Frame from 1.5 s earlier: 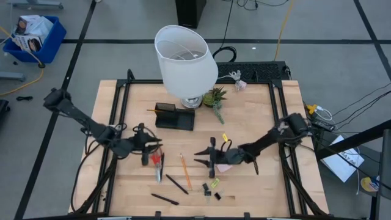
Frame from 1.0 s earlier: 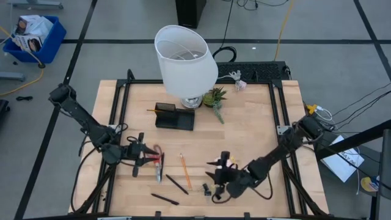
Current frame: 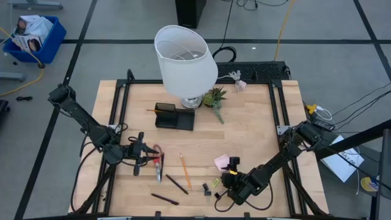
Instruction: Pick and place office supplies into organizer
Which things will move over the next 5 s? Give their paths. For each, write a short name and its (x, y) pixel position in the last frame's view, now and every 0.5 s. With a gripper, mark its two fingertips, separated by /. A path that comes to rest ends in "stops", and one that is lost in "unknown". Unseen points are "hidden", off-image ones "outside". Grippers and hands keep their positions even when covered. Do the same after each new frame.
pink sticky note pad: (223, 163) (218, 158) (213, 153) (206, 147) (192, 134) (185, 123) (180, 143) (178, 152) stops
robot's right gripper: (221, 175)/(222, 167) (224, 166)/(224, 164) (219, 155)/(219, 155) (203, 153)/(203, 153) (193, 140)/(193, 140) (185, 127)/(185, 127) (184, 125)/(184, 125) (188, 163)/(187, 156) (183, 163)/(181, 154) (186, 159)/(183, 150) (186, 156)/(183, 148)

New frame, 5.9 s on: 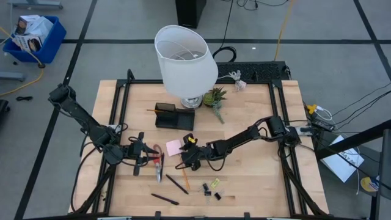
pink sticky note pad: (175, 148) (174, 148) (173, 147) (172, 145) (176, 135) (180, 124) (183, 120) (185, 123) stops
robot's right gripper: (182, 152)/(181, 148) (183, 155)/(182, 151) (182, 154)/(180, 148) (186, 148)/(186, 148) (185, 144)/(185, 143) (187, 129)/(187, 129) (187, 120)/(187, 120) (187, 125)/(187, 122) (181, 135)/(181, 130) (178, 150)/(179, 143) (177, 158)/(177, 151)

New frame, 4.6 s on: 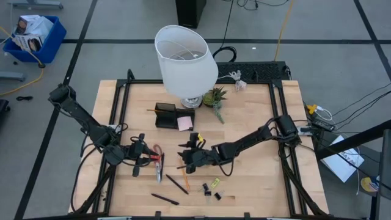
yellow-green eraser: (215, 183) (215, 183) (215, 183) (215, 183) (215, 183) (215, 183) (215, 183) (215, 181) (212, 171) (204, 165) (196, 158)
robot's right gripper: (177, 150)/(178, 143) (177, 158)/(177, 151) (201, 167)/(200, 162) (219, 179)/(218, 174) (220, 180)/(219, 175) (220, 185)/(217, 177) (217, 184)/(214, 176) (214, 179)/(214, 177) (208, 171)/(207, 169) (203, 165)/(203, 163) (199, 158)/(199, 157)

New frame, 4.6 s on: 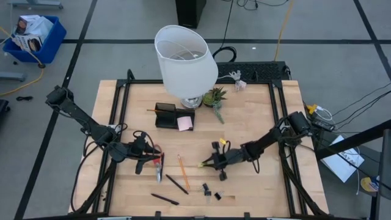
yellow-green eraser: (202, 164) (195, 156) (188, 148) (176, 136) (170, 127) (164, 123) stops
robot's left gripper: (161, 153)/(161, 156) (161, 151)/(161, 155) (157, 140)/(158, 144) (150, 132)/(150, 136) (147, 128)/(147, 132) (147, 131)/(147, 135) (147, 132)/(147, 136) (148, 133)/(147, 137) (151, 138)/(151, 142) (154, 140)/(154, 144) (156, 145)/(155, 149)
robot's right gripper: (202, 164)/(202, 162) (198, 157)/(198, 155) (189, 147)/(189, 145) (177, 134)/(177, 132) (169, 126)/(169, 124) (164, 122)/(165, 121) (166, 120)/(167, 115) (169, 134)/(170, 128) (184, 161)/(185, 154) (213, 151)/(213, 145) (230, 134)/(231, 129)

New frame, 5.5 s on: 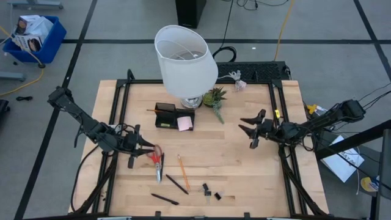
red-handled scissors: (156, 161) (156, 161) (156, 161) (156, 161) (156, 161) (157, 161) (158, 160) (159, 160) (160, 161) (161, 161) (160, 149)
robot's left gripper: (155, 146)/(155, 150) (153, 154)/(152, 158) (148, 153)/(147, 157) (148, 155)/(148, 159) (149, 155)/(149, 159) (149, 153)/(148, 157) (151, 151)/(150, 155) (154, 154)/(153, 157) (154, 156)/(153, 158) (154, 157)/(154, 158) (154, 147)/(154, 148)

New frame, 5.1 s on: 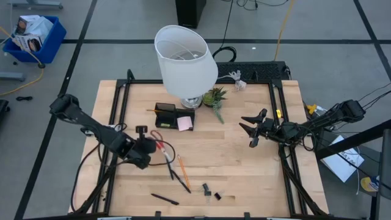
red-handled scissors: (160, 147) (155, 125) (151, 106) (150, 100) (159, 108) stops
robot's left gripper: (153, 143)/(153, 144) (146, 120)/(147, 121) (143, 106)/(144, 107) (141, 98)/(142, 100) (147, 101)/(148, 101) (151, 114)/(152, 116) (158, 135)/(158, 140) (164, 167)/(162, 177) (162, 173)/(160, 184) (167, 186)/(165, 197) (175, 192)/(173, 203)

